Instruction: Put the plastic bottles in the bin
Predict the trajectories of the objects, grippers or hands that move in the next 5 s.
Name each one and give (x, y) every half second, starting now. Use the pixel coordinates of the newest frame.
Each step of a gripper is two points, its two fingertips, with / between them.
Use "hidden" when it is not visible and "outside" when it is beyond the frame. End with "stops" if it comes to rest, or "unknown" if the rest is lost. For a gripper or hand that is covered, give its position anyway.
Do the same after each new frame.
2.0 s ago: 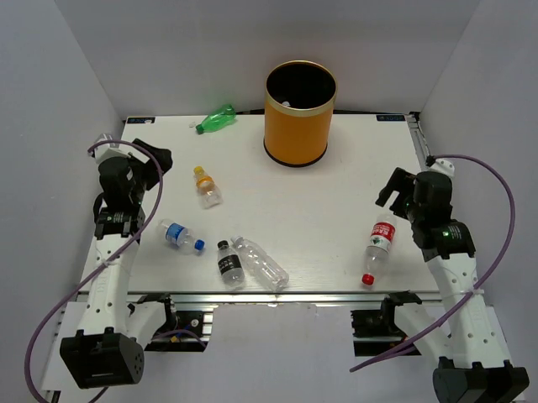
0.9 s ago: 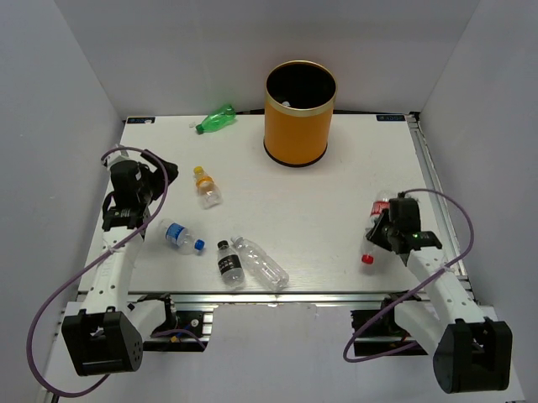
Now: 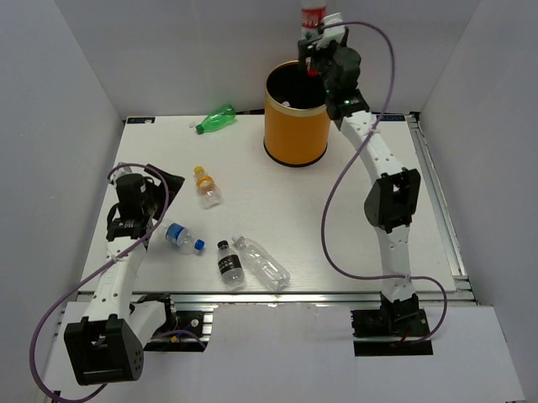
clear bottle with red label and red cap: (313, 21) (305, 96) (307, 97) (307, 97) (307, 97) (307, 97) (312, 97) (312, 97) (312, 97) hidden hidden
clear unlabeled bottle with white cap: (262, 264) (262, 264) (262, 264) (265, 243) (277, 132) (301, 50) (295, 102) (295, 102) (295, 102) hidden hidden
clear bottle with black label and black cap: (230, 265) (230, 265) (230, 265) (230, 265) (230, 265) (230, 265) (230, 265) (230, 265) (230, 253) (268, 147) (291, 96)
robot's left gripper: (168, 199)/(182, 178) (163, 203)/(176, 181) (161, 222)/(174, 198) (161, 230)/(175, 206) (162, 235)/(176, 211) (163, 238)/(177, 214) (160, 234)/(175, 210) (155, 235)/(171, 210) (158, 239)/(173, 215) (161, 238)/(176, 214) (162, 241)/(177, 217)
robot's right gripper: (299, 44)/(325, 35) (278, 69)/(307, 52) (249, 255)/(262, 234) (250, 256)/(262, 244) (265, 117)/(282, 110) (285, 44)/(310, 40) (280, 40)/(307, 28) (214, 201)/(233, 181) (218, 263)/(235, 248) (235, 200)/(250, 190) (286, 40)/(309, 36)

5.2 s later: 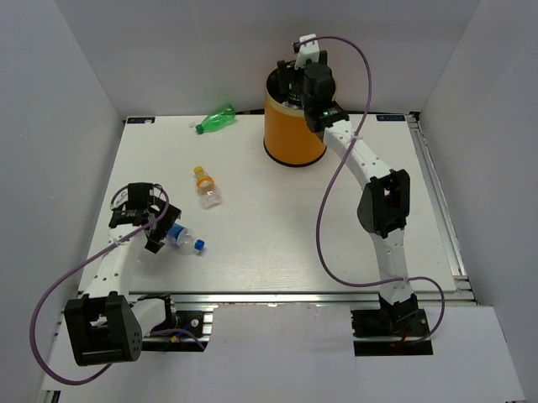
clear bottle with blue label and blue cap: (181, 236) (181, 236) (191, 225) (245, 187) (249, 180) (265, 148) (287, 101) (294, 98) (303, 100) stops
small bottle with orange label and yellow cap: (207, 187) (207, 187) (207, 187) (207, 187) (207, 187) (207, 187) (207, 187) (207, 187) (207, 187) (207, 187) (217, 178)
robot's left gripper: (162, 242)/(177, 218) (165, 246)/(177, 222) (167, 234)/(174, 219) (240, 182)/(251, 181) (243, 178)/(255, 176) (239, 177)/(258, 174) (216, 171)/(239, 161) (193, 177)/(214, 161) (189, 191)/(211, 176) (200, 188)/(214, 179) (222, 175)/(235, 165)
robot's right gripper: (284, 71)/(310, 64) (298, 32)/(332, 22) (306, 130)/(333, 118) (266, 199)/(275, 182) (243, 207)/(256, 194) (238, 193)/(250, 184) (269, 107)/(286, 101) (285, 79)/(310, 76) (304, 68)/(336, 56) (289, 156)/(312, 145) (246, 197)/(264, 185)

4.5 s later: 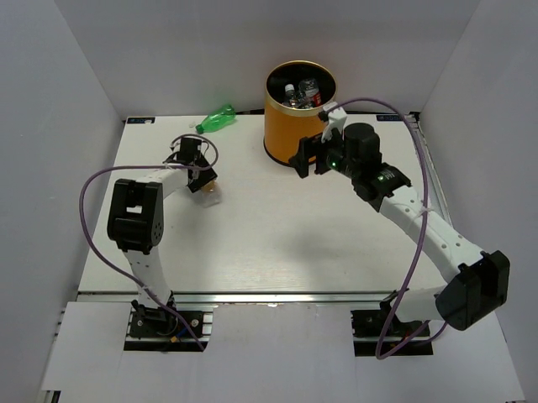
small bottle with orange label and yellow cap: (207, 186) (217, 178) (227, 170) (236, 161) (234, 155) (250, 122) (294, 62) (294, 98) (293, 100) stops
robot's left gripper: (202, 186)/(213, 178) (225, 173)/(238, 163) (235, 164)/(247, 154) (235, 162)/(247, 152) (231, 155)/(243, 145) (219, 133)/(242, 122) (213, 112)/(236, 113) (197, 110)/(217, 114) (207, 117)/(224, 123) (211, 118)/(217, 120) (210, 114)/(217, 116)
robot's right gripper: (288, 160)/(311, 149) (244, 199)/(262, 187) (233, 188)/(251, 178) (230, 180)/(247, 170) (227, 172)/(241, 164) (246, 147)/(261, 140) (285, 63)/(307, 57) (300, 73)/(325, 63) (311, 86)/(337, 70) (314, 92)/(340, 76) (313, 107)/(339, 90)

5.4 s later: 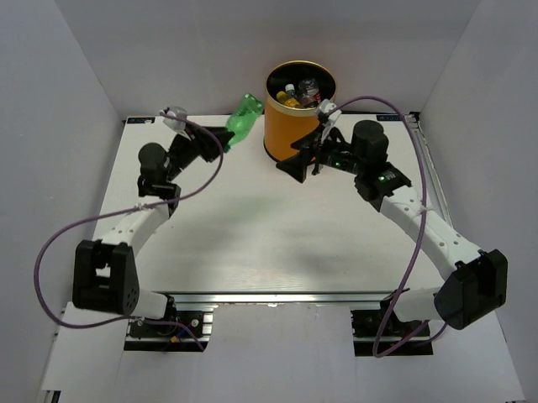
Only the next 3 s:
green plastic bottle: (241, 122) (261, 144) (267, 133) (278, 81) (305, 78) (314, 94) (314, 94)
robot's left gripper: (227, 128)/(233, 131) (244, 150)/(249, 155) (249, 154)/(253, 158) (234, 137)/(254, 144) (230, 146)/(252, 148) (218, 145)/(241, 146) (195, 178)/(218, 171)
robot's right gripper: (277, 163)/(291, 144) (259, 159)/(270, 142) (251, 148)/(258, 137) (267, 76)/(278, 68) (291, 66)/(315, 59) (343, 45)/(378, 40) (355, 181)/(382, 185)

